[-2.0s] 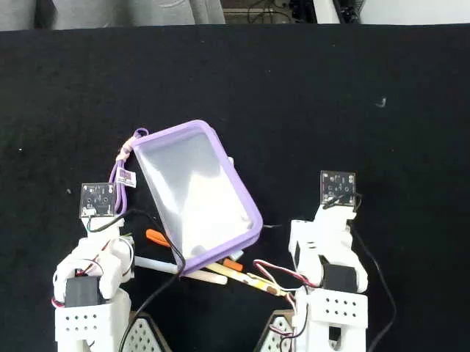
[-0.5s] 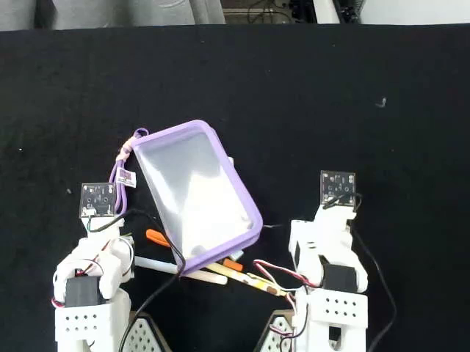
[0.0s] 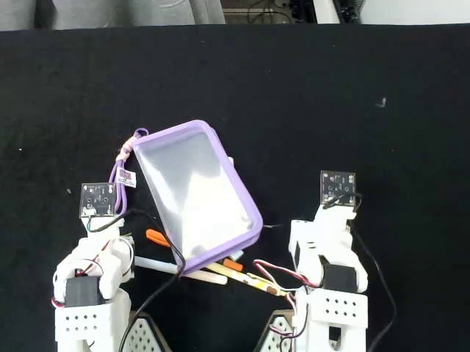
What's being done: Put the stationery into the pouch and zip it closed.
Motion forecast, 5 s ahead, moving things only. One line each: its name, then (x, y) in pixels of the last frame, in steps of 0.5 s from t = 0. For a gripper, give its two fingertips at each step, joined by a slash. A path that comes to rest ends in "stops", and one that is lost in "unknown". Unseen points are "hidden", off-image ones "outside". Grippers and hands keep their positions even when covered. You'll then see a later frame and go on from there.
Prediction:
purple mesh zipper pouch: (197, 195) (197, 195) (197, 195) (197, 195) (197, 195) (197, 195) (197, 195) (197, 195) (197, 195) (207, 200) (223, 208)
right gripper: (311, 214)/(320, 214) (311, 214)/(320, 214) (302, 215)/(311, 214) (293, 215)/(301, 214) (274, 190)/(287, 187) (208, 166)/(228, 148) (130, 150)/(157, 121) (122, 148)/(155, 122) (125, 143)/(155, 127) (141, 144)/(157, 136) (150, 150)/(159, 143)

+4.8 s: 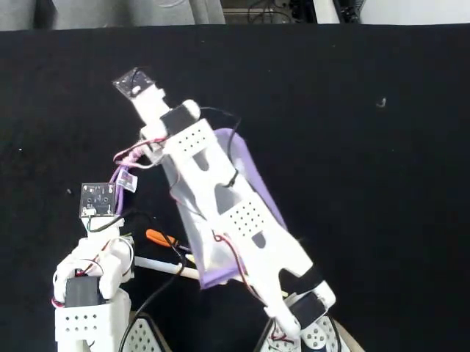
purple mesh zipper pouch: (220, 207) (227, 209) (233, 211) (232, 210) (231, 210) (231, 210) (231, 210) (223, 203) (211, 186) (217, 163) (224, 106)
green and white glue stick: hidden hidden hidden hidden (247, 192) (247, 192) (247, 192) (243, 192) (238, 191) hidden (218, 182)
right gripper: (151, 147)/(160, 141) (149, 154)/(158, 147) (148, 161)/(156, 153) (145, 158)/(152, 149) (141, 158)/(147, 150) (139, 161)/(145, 153) (137, 165)/(143, 156) (137, 146)/(143, 137) (137, 98)/(143, 88) (153, 57)/(159, 47) (189, 9)/(200, 1)

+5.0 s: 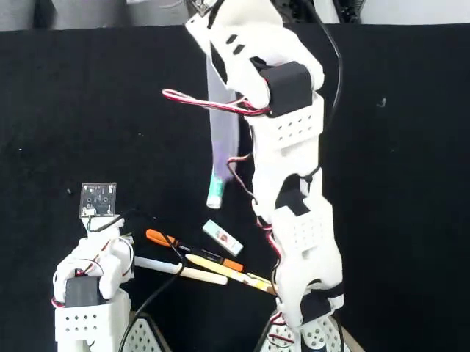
purple mesh zipper pouch: (224, 106) (213, 98) (213, 100) (220, 111) (215, 136) (204, 155) (200, 153) (189, 154) (182, 155) (183, 144) (185, 138)
green and white glue stick: (218, 182) (220, 183) (221, 184) (222, 184) (206, 180) (181, 174) (156, 169) (146, 166) stops
left gripper: (103, 224)/(110, 224) (103, 224)/(110, 224) (103, 224)/(110, 224) (103, 224)/(110, 224) (103, 224)/(110, 224) (103, 224)/(110, 224) (103, 224)/(110, 224) (103, 224)/(110, 224) (103, 222)/(110, 222) (118, 209)/(124, 209) (151, 189)/(155, 191)
right gripper: (189, 9)/(200, 1) (192, 5)/(204, 0) (209, 19)/(222, 12) (227, 46)/(239, 36) (243, 109)/(254, 98) (241, 168)/(252, 158) (212, 188)/(221, 180) (177, 208)/(184, 199) (160, 213)/(168, 203) (165, 186)/(175, 175) (168, 166)/(179, 154)

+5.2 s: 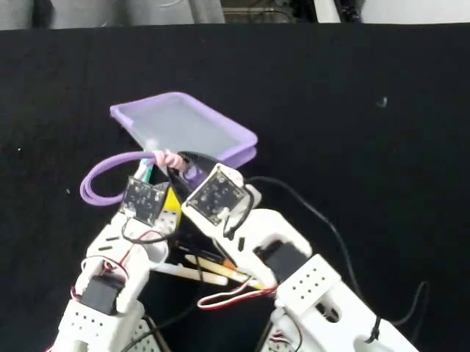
purple mesh zipper pouch: (184, 138) (184, 138) (185, 139) (185, 140) (185, 139) (187, 139) (185, 139) (183, 137) (181, 136) (182, 134) (195, 134)
left gripper: (166, 182)/(170, 185) (166, 174)/(170, 180) (172, 178)/(177, 184) (179, 182)/(185, 189) (178, 181)/(184, 190) (180, 186)/(184, 193) (177, 186)/(181, 190) (171, 181)/(181, 187) (164, 175)/(182, 184) (159, 169)/(181, 180) (159, 168)/(175, 175)
right gripper: (167, 164)/(178, 153) (167, 164)/(178, 153) (171, 164)/(183, 152) (177, 165)/(189, 153) (178, 168)/(189, 155) (178, 170)/(189, 157) stops

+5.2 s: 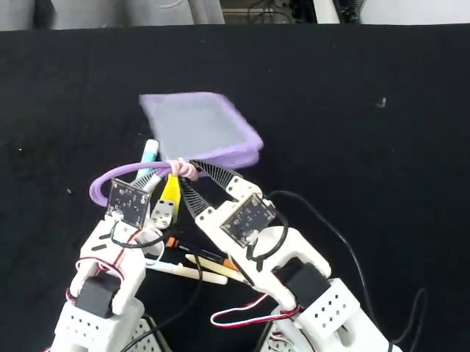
purple mesh zipper pouch: (201, 133) (220, 139) (213, 137) (205, 135) (205, 135) (212, 136) (213, 134) (214, 131) (215, 128) (217, 122) (218, 118)
left gripper: (159, 168)/(173, 173) (166, 166)/(174, 172) (160, 164)/(166, 169) (151, 163)/(156, 166) (151, 163)/(156, 166) (150, 166)/(175, 169) (149, 160)/(175, 163) (152, 154)/(177, 158) (156, 148)/(181, 154) (163, 141)/(180, 148) (166, 132)/(175, 140)
right gripper: (178, 174)/(189, 161) (194, 164)/(206, 151) (226, 147)/(240, 137) (261, 131)/(276, 124) (261, 129)/(278, 123) (267, 128)/(283, 122) stops

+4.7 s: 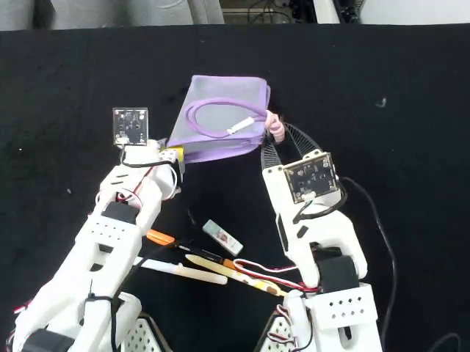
purple mesh zipper pouch: (219, 119) (218, 117) (214, 117) (128, 77) (40, 84) (27, 97) (16, 104) (13, 104) (13, 104) (35, 85) (82, 63)
orange and black marker: (195, 250) (195, 250) (195, 250) (195, 250) (195, 250) hidden hidden (195, 249) (195, 248) (218, 221) (239, 177)
left gripper: (166, 139)/(179, 146) (166, 128)/(172, 136) (162, 115)/(167, 120) (77, 76)/(84, 78) (0, 99)/(0, 102) outside outside outside outside (0, 95)/(0, 99) (31, 65)/(37, 68)
right gripper: (266, 129)/(282, 122) (269, 131)/(286, 122) (262, 149)/(316, 125) (268, 156)/(322, 131) (217, 169)/(248, 142) (186, 220)/(202, 186) (169, 251)/(176, 217) (170, 250)/(176, 227) (169, 245)/(172, 236) (187, 213)/(192, 204) (211, 163)/(217, 155)

